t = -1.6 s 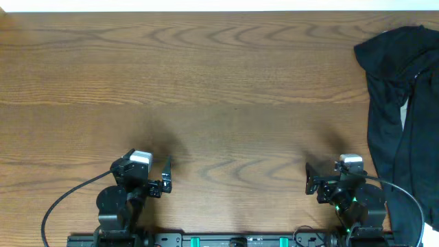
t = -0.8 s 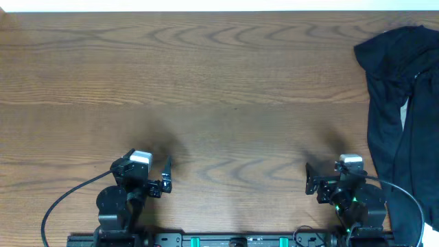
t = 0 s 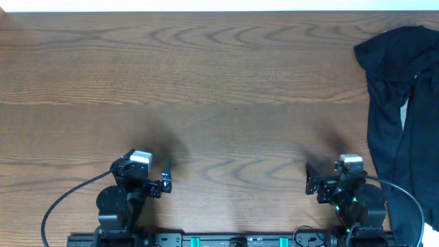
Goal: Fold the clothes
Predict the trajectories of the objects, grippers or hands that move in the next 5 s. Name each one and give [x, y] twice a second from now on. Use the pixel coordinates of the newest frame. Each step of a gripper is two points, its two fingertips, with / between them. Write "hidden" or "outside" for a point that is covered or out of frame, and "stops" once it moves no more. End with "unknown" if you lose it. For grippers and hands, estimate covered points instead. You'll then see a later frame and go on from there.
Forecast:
robot's left gripper: [135, 150]/[170, 157] [135, 150]/[170, 157] [135, 150]/[170, 157] [135, 150]/[170, 157] [137, 150]/[171, 157] [151, 147]/[181, 156] [141, 139]/[174, 137] [137, 124]/[172, 123] stops
robot's right gripper: [308, 164]/[341, 162] [308, 164]/[341, 162] [308, 164]/[341, 162] [313, 158]/[348, 157] [300, 159]/[329, 157] [291, 158]/[318, 149] [297, 127]/[327, 128] [319, 95]/[353, 102] [385, 71]/[409, 88] [393, 50]/[412, 66] [394, 62]/[408, 78]

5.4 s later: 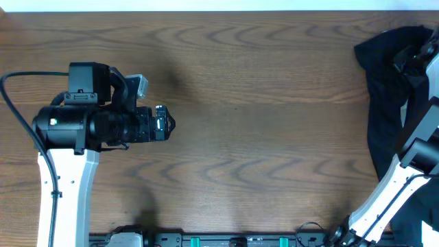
black t-shirt with white logos: [423, 134] [403, 112] [373, 86] [286, 109] [246, 118] stops
robot's left gripper: [139, 125]/[174, 124] [139, 125]/[174, 124] [128, 113]/[166, 115] [81, 118]/[133, 121] [85, 127]/[135, 128] [155, 100]/[187, 103] [196, 105]/[217, 112] [203, 112]/[204, 113] [192, 102]/[205, 106] [203, 117]/[218, 125] [201, 122]/[202, 123]
robot's right gripper: [399, 68]/[399, 68] [411, 14]/[411, 14] [321, 14]/[321, 14] [201, 78]/[208, 74] [218, 80]/[236, 73] [285, 59]/[312, 63] [294, 64]/[321, 71] [295, 66]/[323, 72] [297, 70]/[326, 76] [298, 76]/[328, 82] [299, 77]/[328, 84]

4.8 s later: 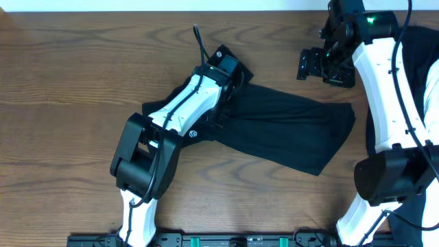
black t-shirt with white logos: [246, 118] [241, 118] [237, 119] [237, 119] [237, 119] [237, 119] [239, 118] [239, 120] stops
robot's left gripper: [208, 120]/[209, 121] [175, 112]/[176, 113] [153, 143]/[154, 143] [156, 142]/[157, 142] [156, 142]/[157, 142] [155, 142]/[156, 142] [152, 141]/[153, 140] [154, 134]/[155, 134] [155, 129]/[157, 129] stops
robot's right gripper: [298, 77]/[328, 84] [299, 78]/[329, 85] [306, 84]/[340, 89] [290, 136]/[308, 138] [267, 166]/[283, 167] [279, 153]/[279, 153] [331, 110]/[332, 110] [325, 104]/[327, 104] [297, 121]/[301, 122] [276, 149]/[294, 150] [277, 150]/[277, 150]

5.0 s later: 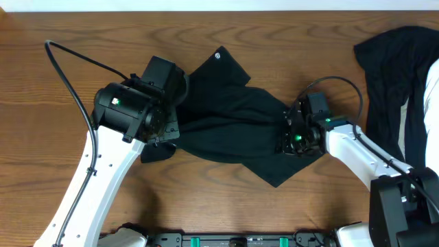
black t-shirt with white logos: [237, 121] [237, 121] [237, 121] [237, 121] [237, 121] [237, 121] [237, 121] [237, 121] [237, 121] [239, 117] [241, 113]
robot's left gripper: [155, 129]/[156, 129] [156, 127]/[157, 127] [157, 125]/[158, 125] [157, 124]/[158, 124] [157, 124]/[158, 124] [157, 124]/[158, 124] [157, 125]/[158, 124] [157, 125]/[158, 124] [156, 126]/[157, 126] [156, 126]/[157, 126] [154, 120]/[155, 120]
robot's right gripper: [277, 150]/[277, 150] [283, 120]/[283, 120] [284, 120]/[289, 121] [267, 139]/[277, 138] [256, 144]/[274, 142] [261, 137]/[267, 138] [267, 135]/[267, 135] [258, 144]/[270, 148] [256, 138]/[267, 142] [264, 137]/[264, 137] [295, 110]/[295, 110]

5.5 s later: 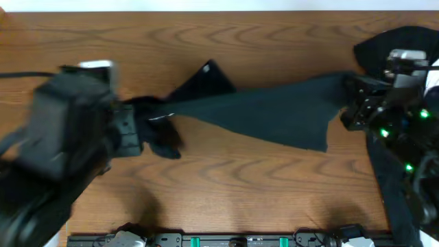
black t-shirt with white logos: [244, 110] [273, 139] [292, 139] [299, 117] [301, 91] [330, 80] [334, 83] stops
robot's left gripper: [126, 109]/[127, 109] [111, 119]/[112, 119] [155, 109]/[166, 110] [182, 104]/[193, 106] [212, 101]/[223, 105] [280, 117]/[288, 124] [308, 96]/[316, 105] [312, 96]/[319, 104] [307, 90]/[318, 103] [298, 82]/[316, 104] [299, 102]/[300, 103]
robot's right gripper: [346, 77]/[346, 77] [360, 75]/[360, 75] [355, 70]/[355, 70] [352, 4]/[352, 4] outside outside outside outside outside stops

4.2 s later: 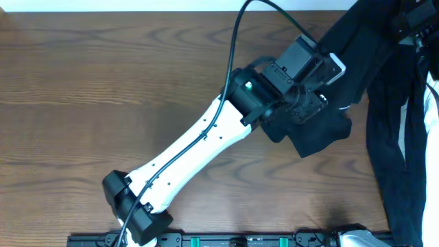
black t-shirt with white logos: [334, 82] [334, 83] [335, 83] [336, 84] [340, 85] [338, 85] [338, 86] [323, 90] [303, 96] [283, 103] [252, 117]
robot's left gripper: [303, 81]/[320, 102] [300, 91]/[310, 103] [295, 100]/[296, 101] [297, 83]/[315, 105] [309, 104]/[313, 108] [300, 92]/[310, 105] [304, 85]/[321, 108] [314, 108]/[315, 109] [247, 109]/[248, 110] [161, 105]/[163, 105] [148, 113]/[150, 114]
robot's right gripper: outside outside outside outside outside outside outside outside [412, 2]/[412, 2] [383, 25]/[383, 25] [370, 49]/[370, 49]

